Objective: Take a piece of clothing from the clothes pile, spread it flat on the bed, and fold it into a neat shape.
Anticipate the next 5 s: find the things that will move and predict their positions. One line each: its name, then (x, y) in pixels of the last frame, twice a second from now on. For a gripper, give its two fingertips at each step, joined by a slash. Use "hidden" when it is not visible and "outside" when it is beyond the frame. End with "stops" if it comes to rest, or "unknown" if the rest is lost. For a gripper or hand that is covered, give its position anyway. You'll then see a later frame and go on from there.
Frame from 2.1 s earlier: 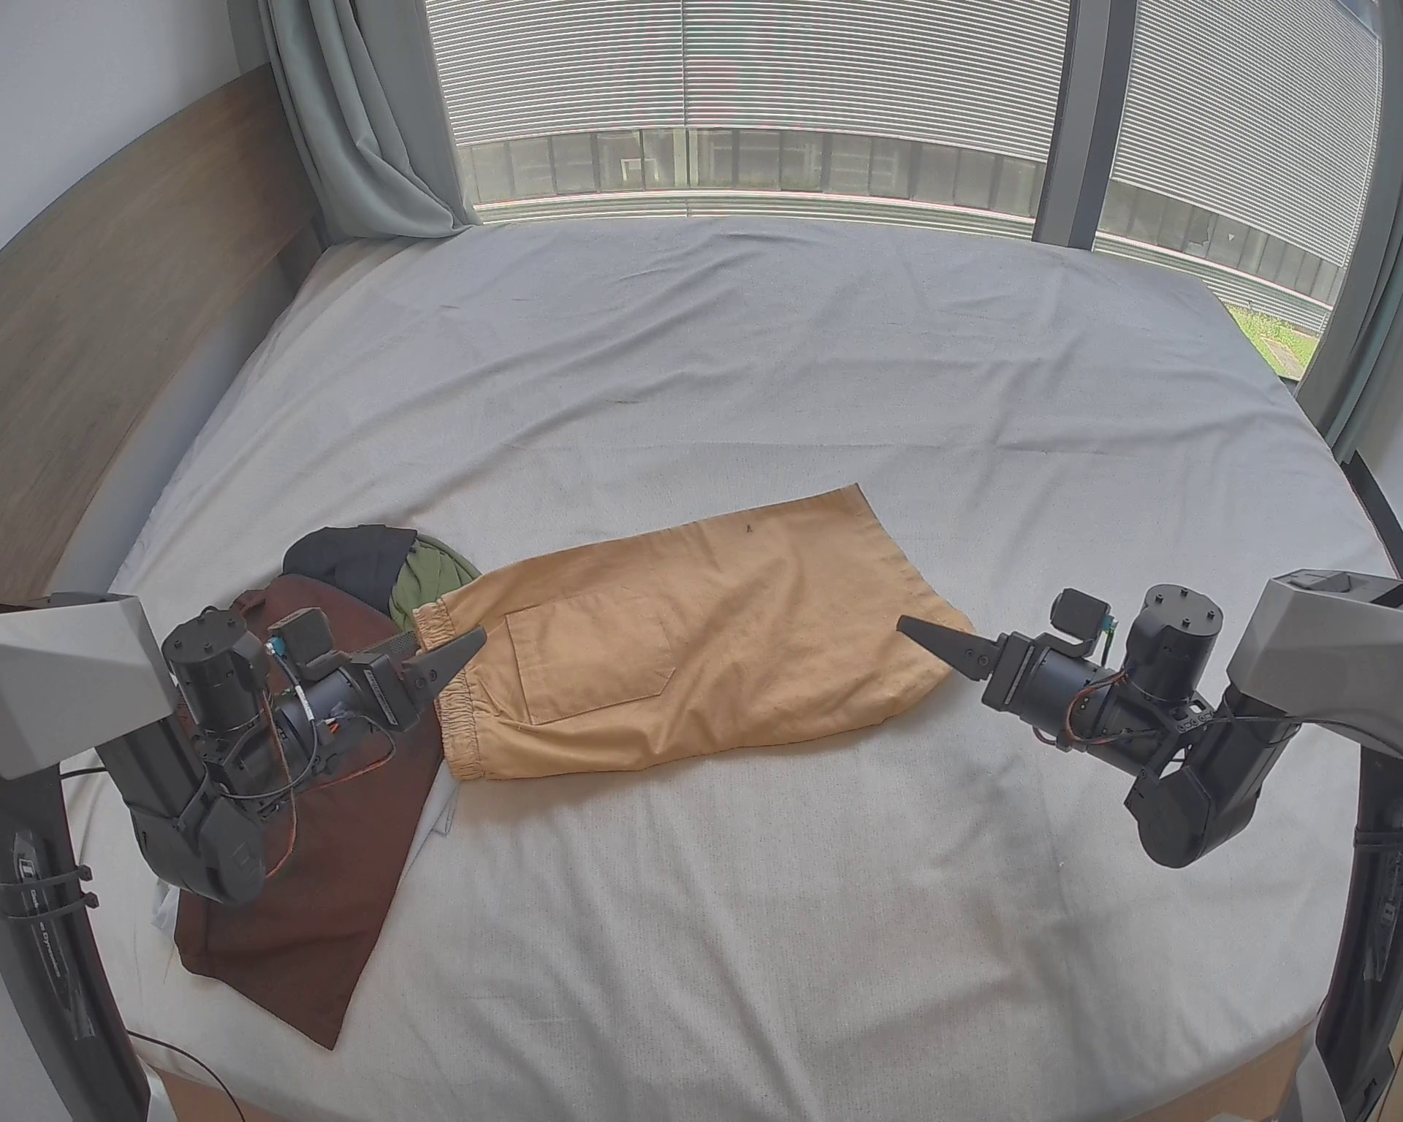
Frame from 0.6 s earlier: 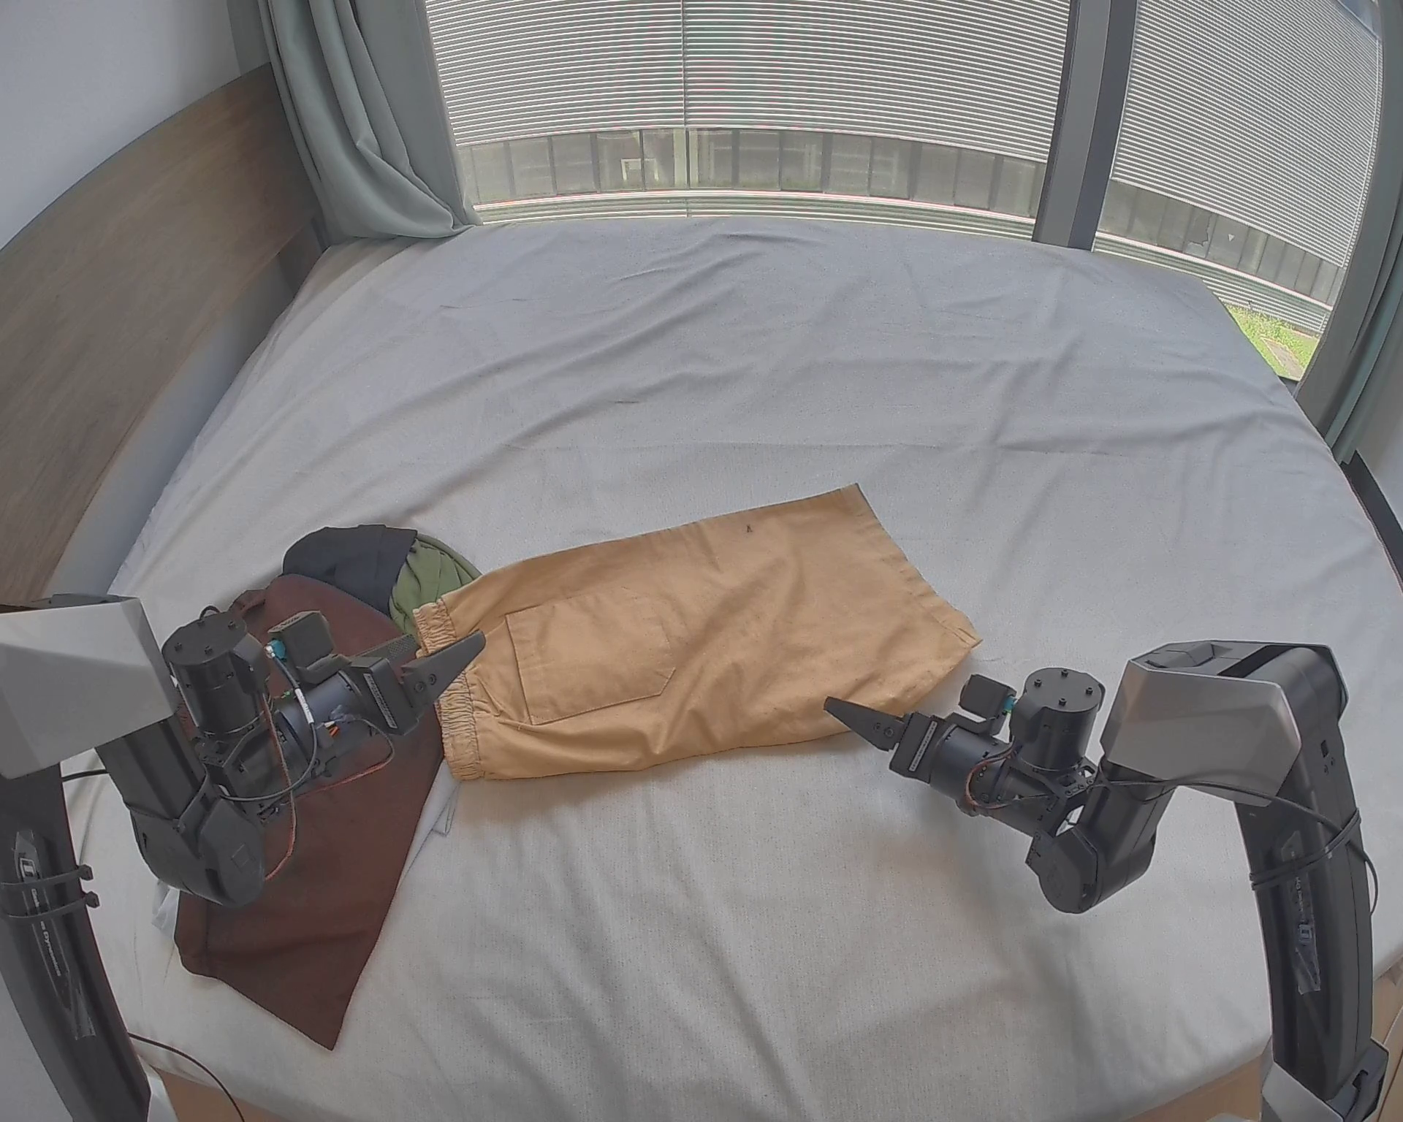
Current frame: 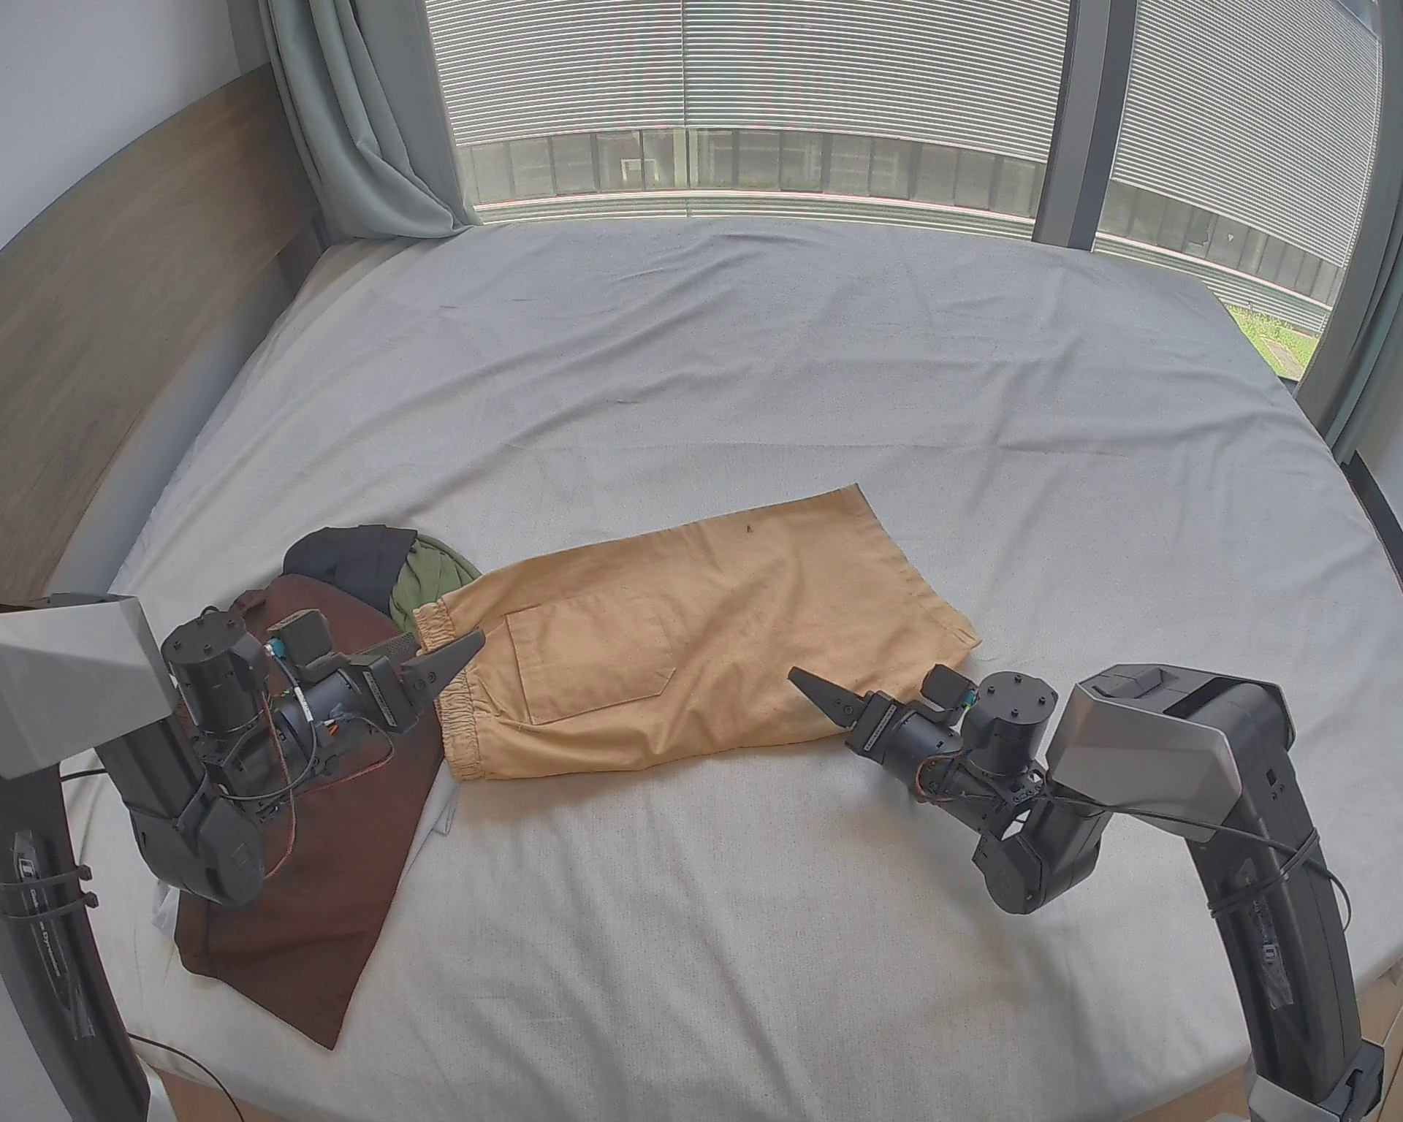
tan shorts: (693, 640) (693, 640) (695, 642) (715, 662) (750, 721) (761, 739) stops
robot's left gripper: (414, 641)/(481, 639) (416, 641)/(483, 640) (417, 643)/(484, 641) (423, 646)/(489, 645) (434, 655)/(501, 655) (448, 661)/(513, 664) (455, 671)/(519, 676) (458, 668)/(520, 676) (456, 665)/(517, 677) (461, 679)/(519, 693) (462, 704)/(517, 709)
robot's right gripper: (796, 672)/(844, 695) (810, 692)/(828, 701) (828, 702)/(831, 704) (841, 730)/(844, 732) (875, 811)/(879, 812) (896, 833)/(900, 833) (869, 834)/(934, 839) (880, 894)/(936, 881) (908, 848)/(952, 828) (915, 786)/(957, 769) (915, 779)/(958, 763)

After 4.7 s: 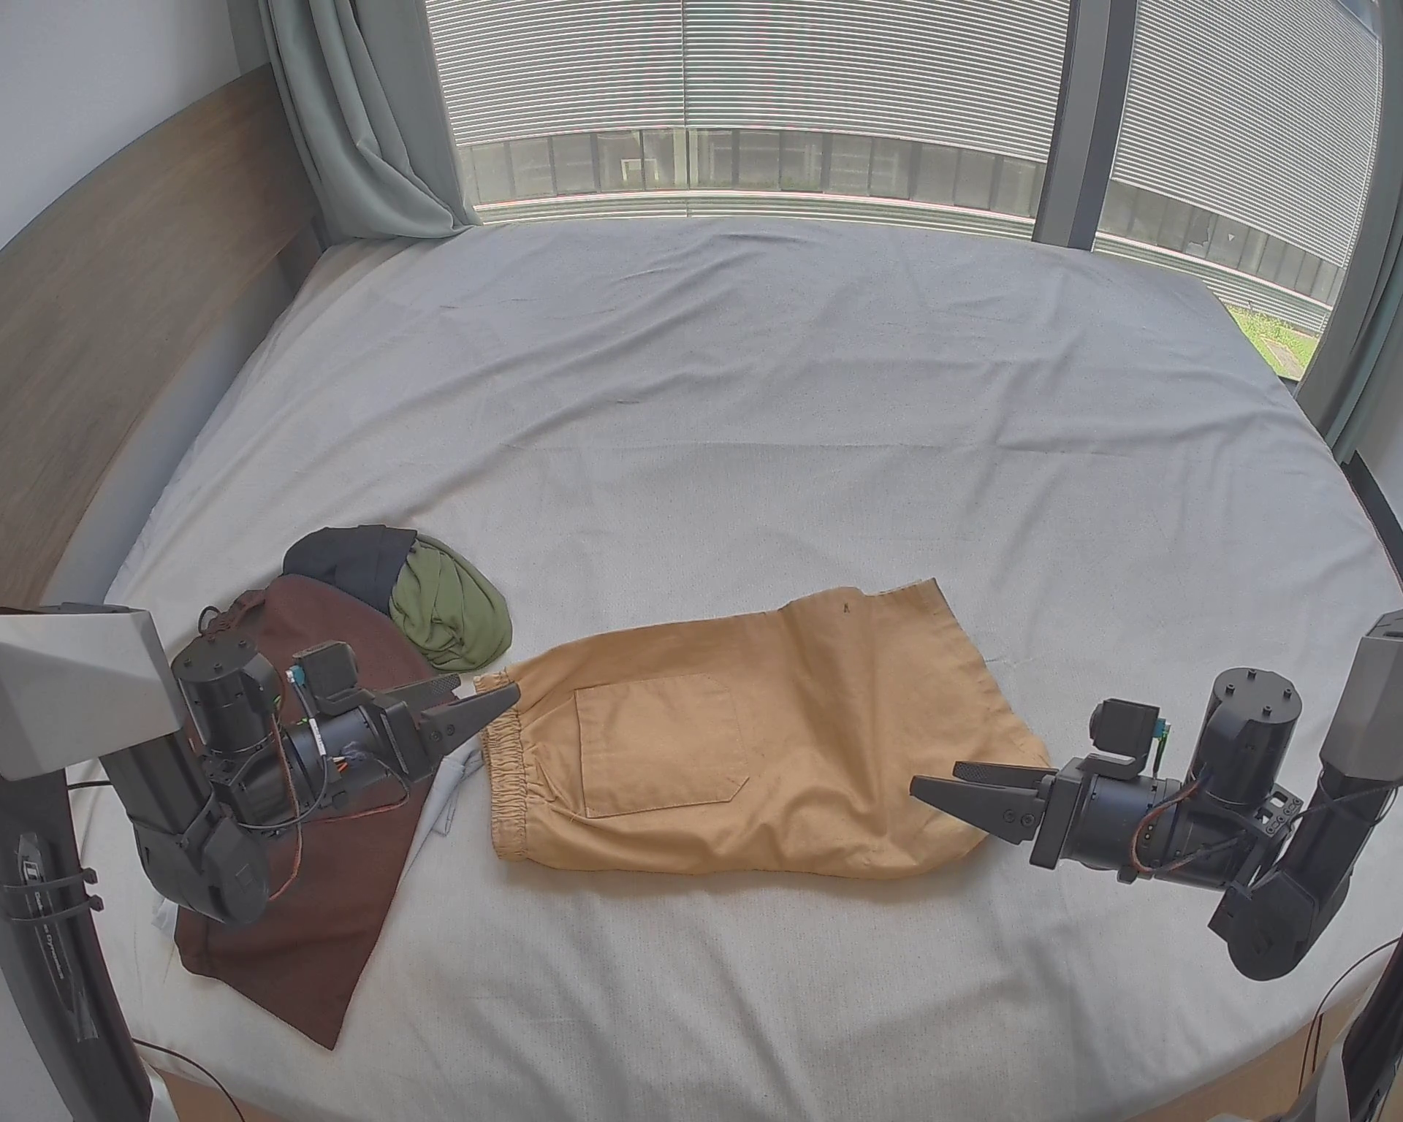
tan shorts: (761, 741) (761, 741) (761, 741) (761, 741) (761, 741) (761, 741) (759, 740) (751, 738) (735, 738) (716, 744) (697, 749)
robot's left gripper: (458, 681)/(515, 693) (468, 723)/(522, 725) (489, 769)/(545, 769) (492, 786)/(549, 784) (495, 797)/(552, 785) (513, 792)/(570, 766) (536, 779)/(548, 774) (534, 766)/(541, 763) (502, 751)/(508, 748) (482, 748)/(487, 745) (458, 741)/(463, 738)

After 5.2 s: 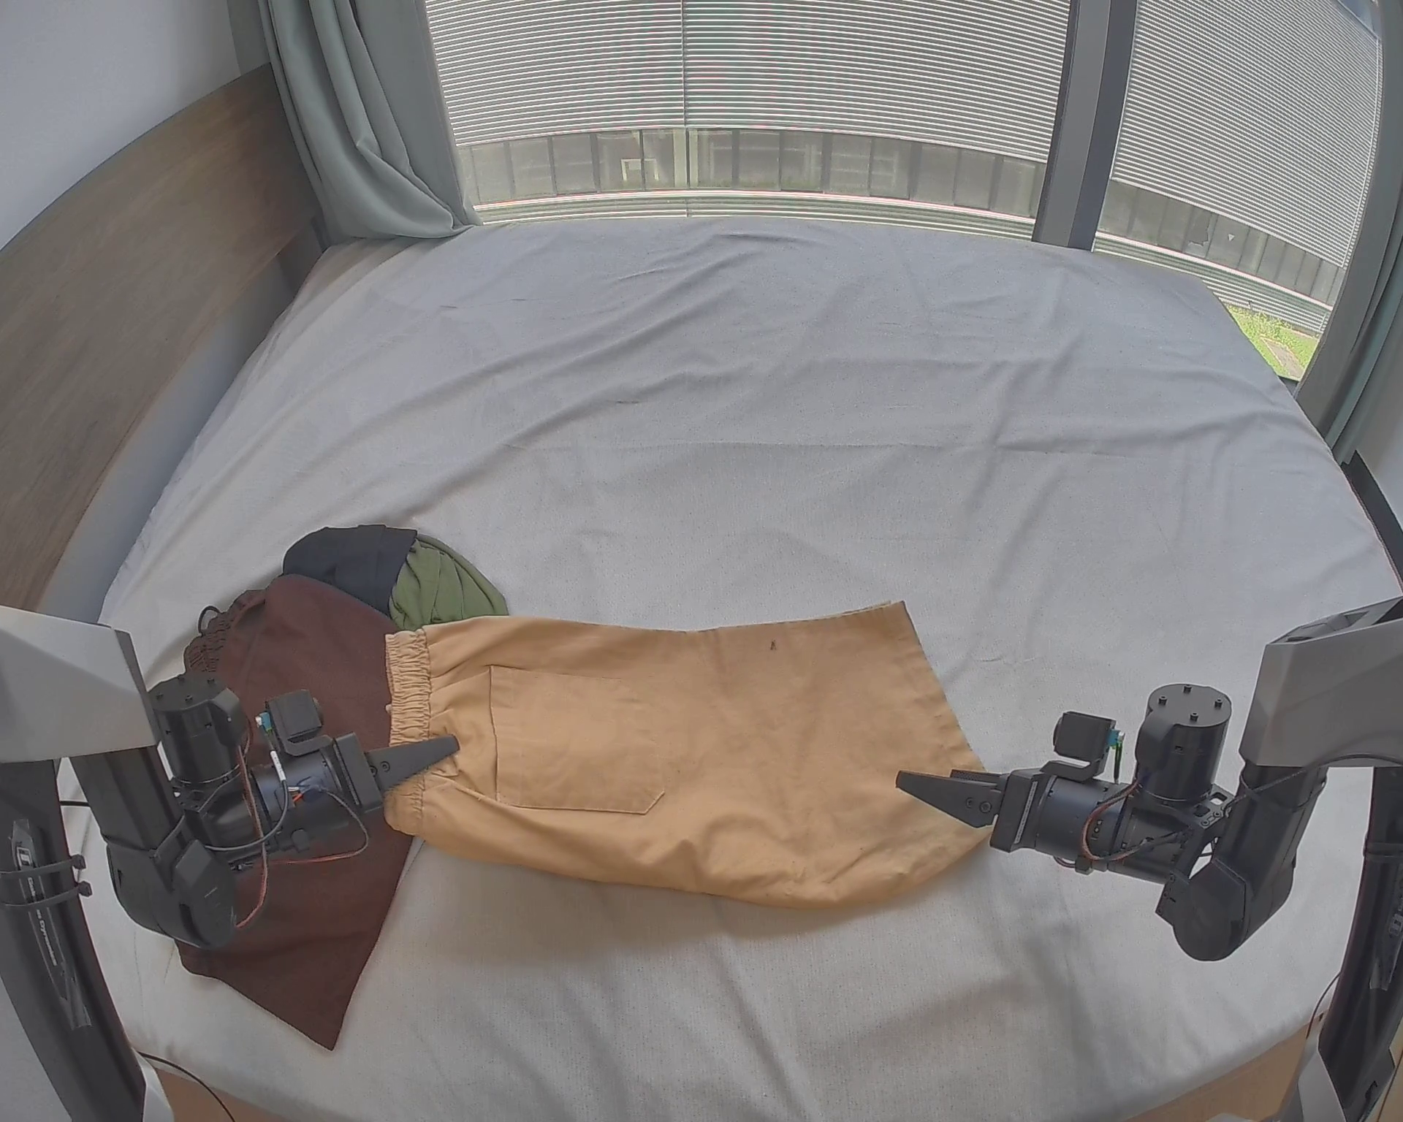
tan shorts: (688, 754) (667, 761) (668, 764) (698, 760) (725, 755) (748, 751) (767, 752) (782, 757) (788, 763) (795, 768) (800, 774)
robot's left gripper: (449, 748)/(454, 745) (409, 741)/(413, 738) (422, 730)/(426, 728) (498, 712)/(504, 710) (557, 703)/(563, 701) (631, 666)/(638, 663) (684, 668)/(690, 665) (751, 685)/(757, 682) (788, 727)/(795, 724) (781, 735)/(806, 724) (751, 719)/(806, 692)
robot's right gripper: (901, 774)/(953, 771) (901, 772)/(953, 769) (901, 769)/(954, 765) (904, 759)/(957, 753) (905, 746)/(959, 739) (910, 727)/(963, 720) (917, 710)/(968, 705) (928, 677)/(979, 675) (940, 654)/(989, 655) (941, 651)/(990, 652) (936, 662)/(986, 663)

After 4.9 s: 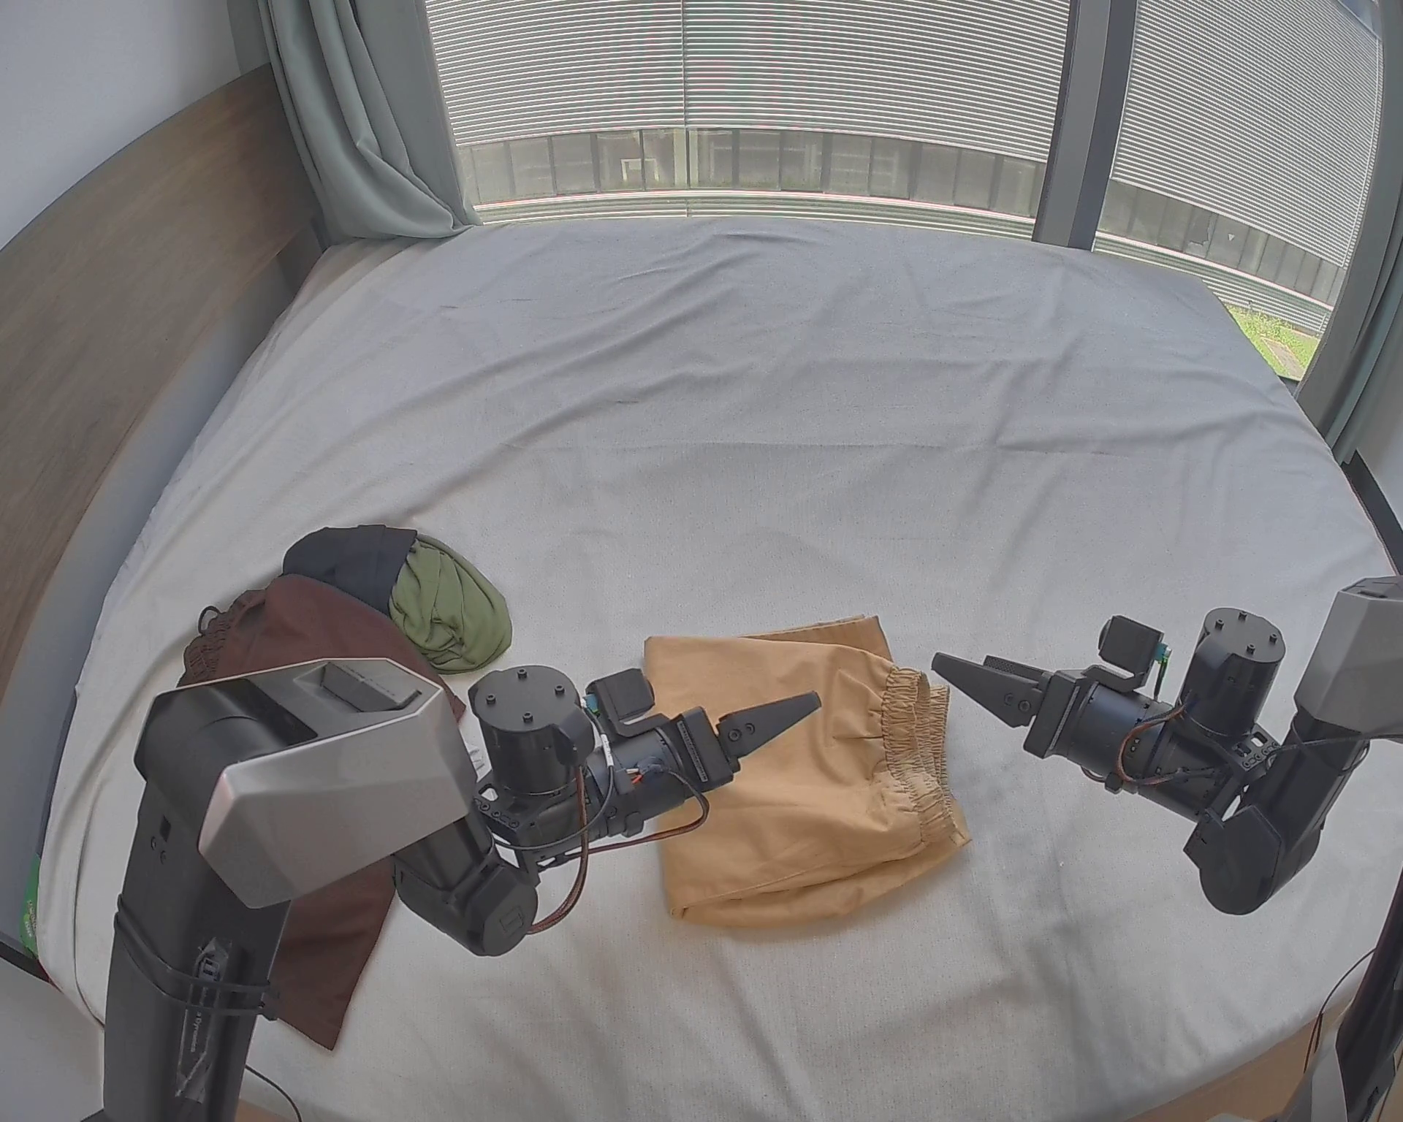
robot's left gripper: (759, 730)/(814, 704) (685, 678)/(742, 656) (573, 639)/(629, 620) (494, 639)/(550, 640) (460, 660)/(521, 692) (459, 672)/(522, 711) (459, 681)/(523, 729) (463, 678)/(527, 746) (473, 675)/(527, 767) stops
robot's right gripper: (938, 657)/(988, 658) (914, 711)/(965, 708) (885, 762)/(940, 755) (856, 784)/(915, 775) (849, 799)/(908, 791) (845, 825)/(907, 818) (845, 828)/(907, 822) (866, 802)/(928, 795) (899, 793)/(961, 783) (900, 820)/(962, 813) (899, 826)/(960, 824)

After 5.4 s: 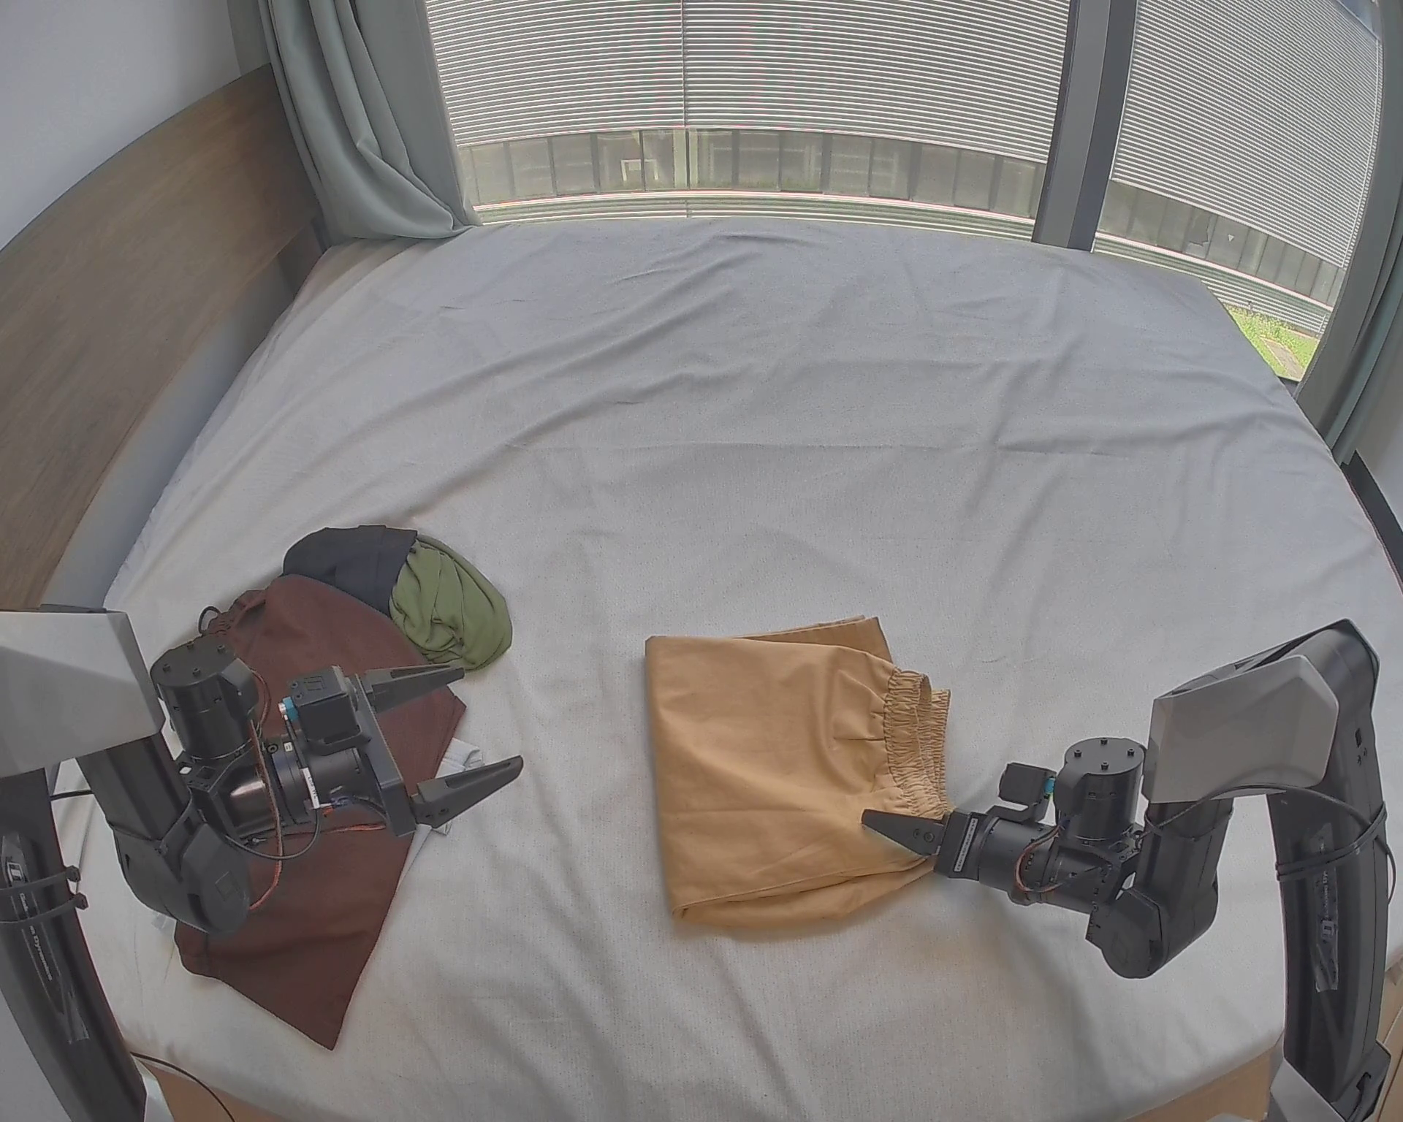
tan shorts: (800, 774) (800, 774) (800, 774) (800, 772) (798, 767) (802, 752) (809, 732) (816, 717) (809, 695) (799, 631) (787, 564)
robot's right gripper: (865, 818)/(922, 827) (859, 821)/(916, 829) (885, 829)/(891, 829) (880, 820)/(886, 821) (882, 802)/(889, 802) (881, 761)/(887, 762) (878, 720)/(885, 721) (882, 698)/(889, 699) (875, 661)/(881, 662) (855, 585)/(861, 587) (836, 498)/(841, 501)

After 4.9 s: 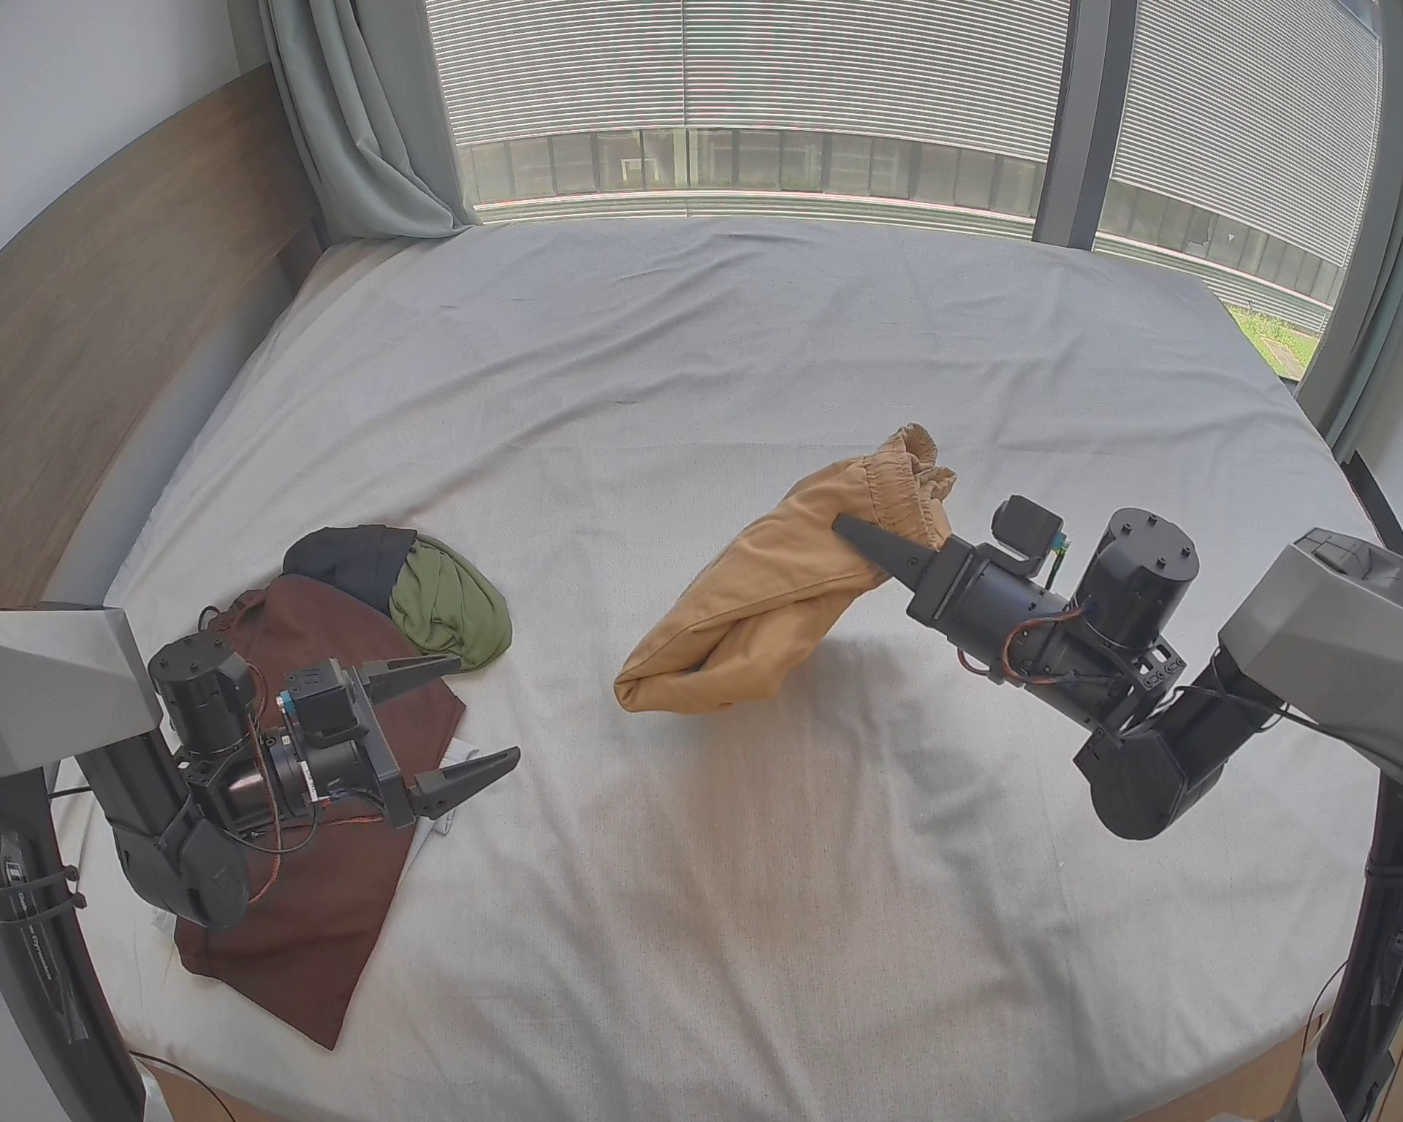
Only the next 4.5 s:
tan shorts: (791, 581) (772, 495) (778, 476) (774, 451) (785, 475) (790, 555) (803, 569) stops
robot's left gripper: (461, 667)/(517, 755) (463, 672)/(518, 759) (464, 679)/(519, 765) stops
robot's right gripper: (840, 517)/(845, 520) (824, 435)/(829, 439) (822, 418)/(826, 422) (823, 392)/(828, 396) (823, 437)/(827, 441) (855, 557)/(859, 561) (868, 601)/(873, 605) (859, 598)/(899, 621) (918, 556)/(958, 582) (884, 523)/(925, 548)

